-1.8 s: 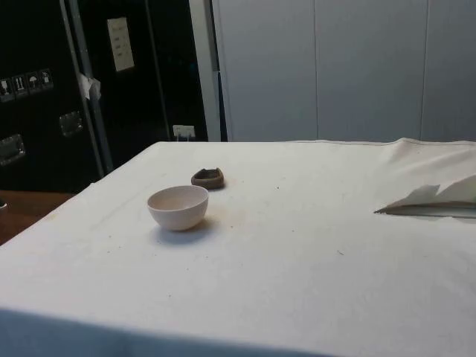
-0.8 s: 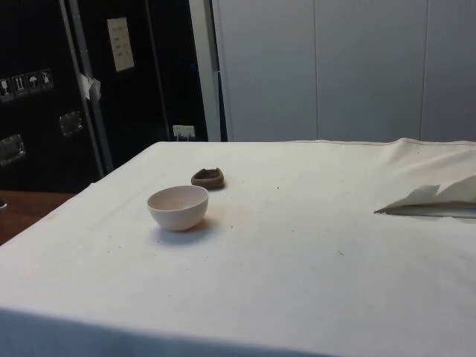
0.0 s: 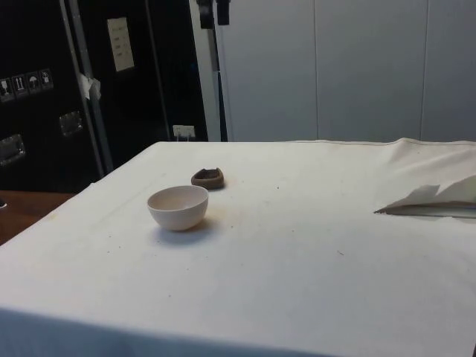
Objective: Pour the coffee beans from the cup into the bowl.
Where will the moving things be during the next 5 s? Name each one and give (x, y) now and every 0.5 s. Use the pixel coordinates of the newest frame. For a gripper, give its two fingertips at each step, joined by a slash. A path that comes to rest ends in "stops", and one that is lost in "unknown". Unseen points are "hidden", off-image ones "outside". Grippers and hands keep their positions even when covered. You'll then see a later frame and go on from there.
black robot gripper: (207, 28)/(224, 24) (195, 55)/(210, 47) (181, 86)/(198, 74) (181, 111)/(196, 96) (183, 134)/(195, 117) (187, 149)/(199, 133) (188, 165)/(201, 147) (189, 176)/(202, 159) (191, 183)/(204, 169) (195, 188)/(206, 174) (196, 189)/(207, 176)

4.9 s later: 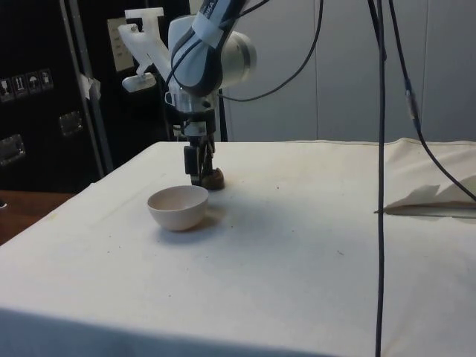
small brown wooden cup: (207, 179) (207, 179) (207, 179) (207, 179) (207, 179) (207, 180) (207, 181) (205, 177) (203, 171) (201, 165) (198, 153)
black robot gripper: (196, 189)/(207, 176) (196, 189)/(207, 176) (196, 189)/(207, 176) (196, 189)/(207, 176) (196, 189)/(207, 176) (197, 188)/(206, 176) (200, 185)/(204, 180) (199, 180)/(202, 176) (197, 174)/(200, 171) (195, 168)/(198, 165) (192, 157)/(195, 154)

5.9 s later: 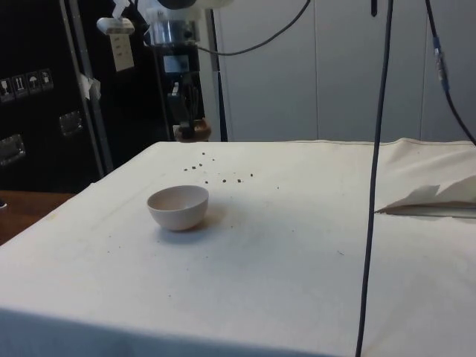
small brown wooden cup: (193, 131) (188, 131) (183, 130) (177, 132) (171, 136) (165, 140) (158, 145) (155, 151) (156, 152) (157, 154) (159, 148)
black robot gripper: (187, 137)/(190, 133) (182, 136)/(185, 132) (176, 134)/(180, 131) (169, 134)/(173, 131) (162, 137)/(166, 135) (156, 140)/(161, 138) (150, 144)/(155, 142) (148, 147)/(153, 145) (150, 146)/(155, 144) (151, 145)/(156, 144) (153, 137)/(158, 138)

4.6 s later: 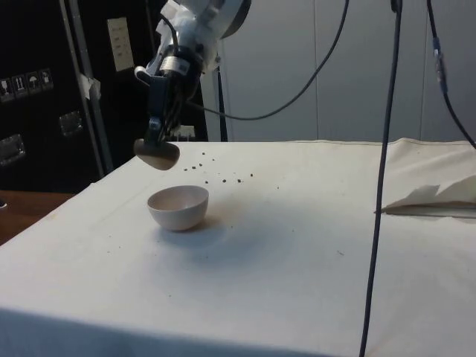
small brown wooden cup: (157, 154) (159, 147) (161, 140) (161, 132) (161, 123) (160, 114) (161, 105) (162, 96) (161, 90) (159, 85) (157, 83)
black robot gripper: (151, 144)/(156, 144) (154, 135)/(158, 137) (156, 126)/(160, 129) (156, 116)/(161, 120) (156, 104)/(160, 108) (155, 92)/(159, 98) (156, 81)/(160, 87) (158, 71)/(161, 77) (157, 65)/(160, 71) (156, 58)/(159, 65) (153, 55)/(156, 62)

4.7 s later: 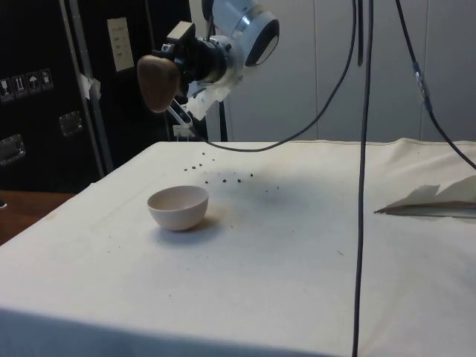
small brown wooden cup: (158, 83) (156, 83) (152, 85) (152, 87) (155, 86) (157, 83) (153, 84) (147, 84) (150, 89) (155, 97) (164, 104)
black robot gripper: (155, 56)/(158, 62) (152, 55)/(155, 62) (147, 57)/(150, 64) (146, 60)/(149, 66) (150, 58)/(153, 65) (152, 55)/(155, 62) (147, 55)/(150, 62) (141, 57)/(144, 63) (144, 62)/(147, 68) (148, 72)/(152, 79) (157, 81)/(160, 87)

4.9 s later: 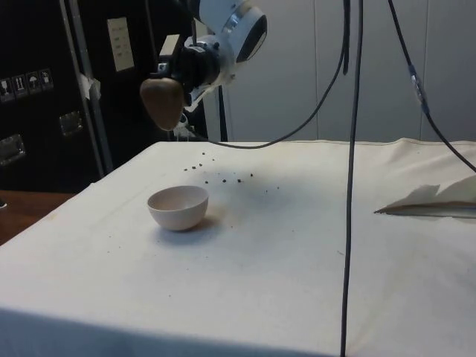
small brown wooden cup: (162, 103) (170, 111) (177, 119) (183, 126) (188, 134) (193, 141) (196, 145) (201, 150) (205, 152) (208, 155) (211, 157)
black robot gripper: (155, 79)/(158, 85) (164, 91)/(167, 97) (171, 101)/(174, 106) (179, 111)/(181, 115) (184, 120)/(186, 124) (189, 129)/(190, 133) (193, 135)/(194, 138) (198, 141)/(199, 144) (202, 146)/(203, 147) (205, 150)/(207, 151) (209, 153)/(210, 153)

